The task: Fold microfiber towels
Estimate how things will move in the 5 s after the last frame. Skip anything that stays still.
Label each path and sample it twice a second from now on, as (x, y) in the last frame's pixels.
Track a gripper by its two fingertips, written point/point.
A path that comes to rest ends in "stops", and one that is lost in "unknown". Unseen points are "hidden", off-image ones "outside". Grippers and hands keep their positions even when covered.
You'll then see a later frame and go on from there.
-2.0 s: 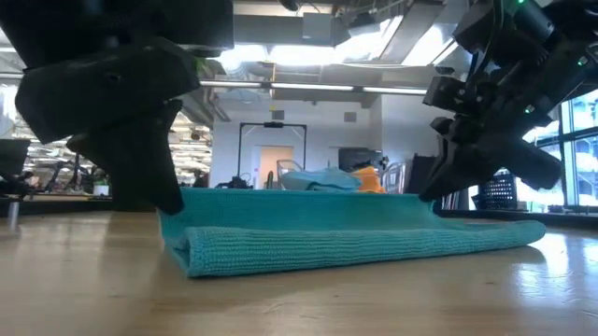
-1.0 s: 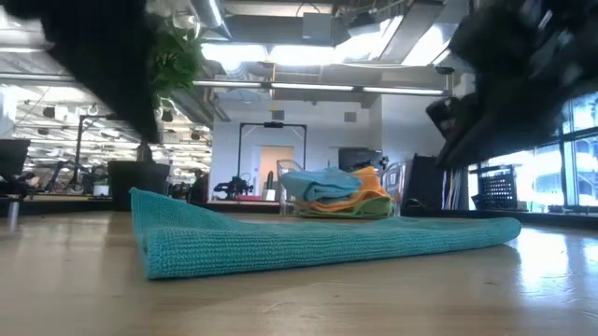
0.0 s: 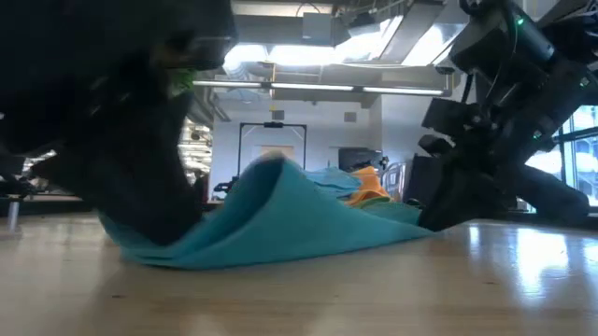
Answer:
teal microfiber towel: (269, 224) (323, 255) (323, 255) (323, 255) (333, 253) (345, 251) (357, 248) (374, 225) (379, 193) (369, 175) (381, 186)
robot's left gripper: (191, 253)/(200, 264) (267, 201)/(289, 197) (225, 168)/(230, 176) (211, 170)/(214, 178) (230, 173)/(234, 184) (245, 169)/(252, 179) (283, 141)/(286, 148) (338, 36)/(341, 12) (302, 135)/(296, 136) (317, 139)/(327, 146) (353, 170)/(384, 178)
robot's right gripper: (428, 236)/(423, 231) (511, 100)/(496, 105) outside/(544, 166) (493, 328)/(403, 258) (438, 330)/(405, 309) (465, 331)/(462, 330) (509, 264)/(507, 263) (484, 126)/(480, 126) (454, 104)/(449, 104) (443, 59)/(438, 60) (415, 74)/(413, 74)

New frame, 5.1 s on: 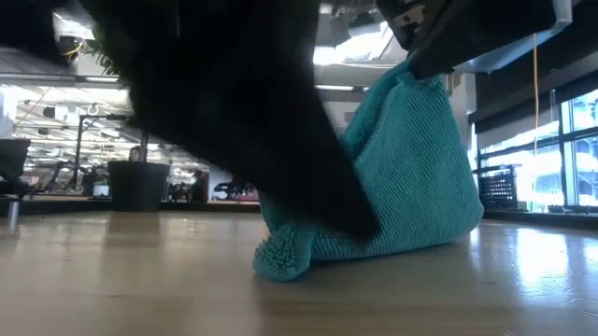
teal microfiber towel: (383, 189) (392, 188) (397, 193) (395, 203) (393, 213) (386, 220) (376, 225) (366, 230) (364, 229) (355, 228) (357, 213)
robot's left gripper: (347, 201)/(375, 222) (335, 204)/(359, 220) (387, 155)/(388, 155) (386, 146)/(386, 146) (346, 185)/(346, 185) (323, 192)/(323, 192) (295, 182)/(298, 188) (274, 163)/(277, 171) (215, 101)/(217, 107) (218, 68)/(221, 73) (209, 75)/(213, 80)
robot's right gripper: (415, 74)/(414, 74) (437, 91)/(436, 91) outside (506, 126)/(505, 125) (445, 199)/(444, 198) (419, 196)/(417, 194) (405, 198)/(395, 187) (377, 145)/(363, 141) (369, 189)/(353, 191) (380, 252)/(362, 251) (393, 257)/(391, 257)

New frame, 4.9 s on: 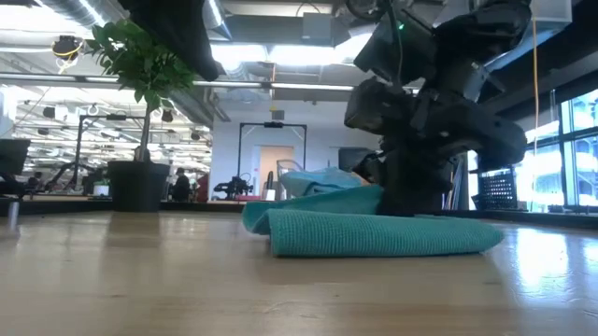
teal microfiber towel: (364, 227) (325, 156) (322, 133) (344, 171) (342, 172) (344, 167) (342, 173) (343, 173) (343, 173) (341, 175) (339, 170)
robot's left gripper: (210, 75)/(214, 80) (202, 79)/(205, 83) (173, 69)/(174, 74) (191, 57)/(195, 62) (200, 59)/(203, 64) stops
robot's right gripper: (394, 260)/(392, 260) (336, 150)/(335, 149) (327, 102)/(327, 102) (354, 185)/(355, 184) (353, 172)/(356, 170) (356, 144)/(359, 142) (370, 165)/(375, 161) (378, 161)/(384, 158) (372, 160)/(377, 163) (363, 177)/(367, 173) (337, 144)/(343, 141)

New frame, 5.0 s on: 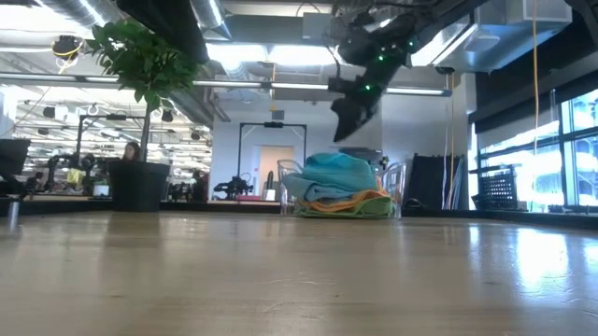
teal microfiber towel: (339, 170) (339, 171) (338, 172) (337, 173) (337, 173) (337, 173) (337, 173) (337, 173) (335, 175) (360, 174) (361, 174)
robot's right gripper: (337, 144)/(343, 141) (346, 141)/(352, 142) (321, 153)/(327, 153) (348, 163)/(353, 163) (365, 164)/(371, 162) (363, 162)/(370, 166) (361, 166)/(372, 172) (356, 168)/(365, 172) (357, 168)/(360, 170) (381, 161)/(382, 161) (387, 172)/(390, 174)

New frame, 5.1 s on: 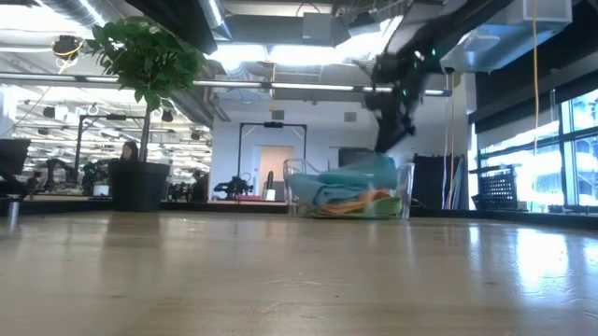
robot's left gripper: (209, 49)/(214, 53) (210, 49)/(214, 53) (206, 48)/(210, 52) (198, 62)/(202, 67) (199, 63)/(203, 67) (199, 62)/(204, 67) (211, 60)/(216, 64) (222, 28)/(222, 29) (209, 32)/(209, 32) (153, 49)/(153, 49) (140, 40)/(140, 40)
robot's right gripper: (377, 156)/(380, 158) (373, 155)/(376, 151) (348, 172)/(350, 169) (342, 186)/(344, 182) (344, 190)/(344, 190) (351, 175)/(350, 174) (359, 140)/(358, 145) (402, 105)/(401, 107) (443, 94)/(442, 95) (465, 115)/(465, 116) (478, 113)/(478, 113)

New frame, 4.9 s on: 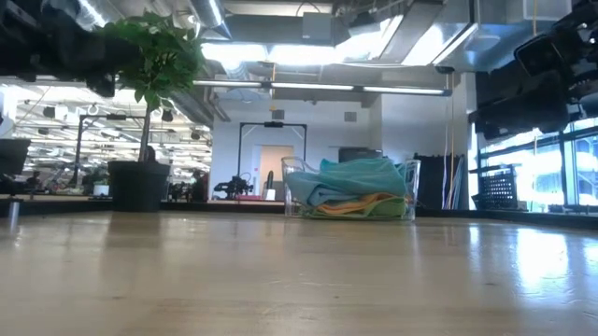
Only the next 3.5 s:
robot's left gripper: (141, 54)/(141, 54) (156, 55)/(156, 55) (167, 92)/(167, 92) stops
robot's right gripper: (482, 114)/(482, 114) (479, 75)/(478, 75) (460, 101)/(459, 101) (456, 104)/(454, 105) (458, 101)/(457, 102) (467, 68)/(465, 70) stops

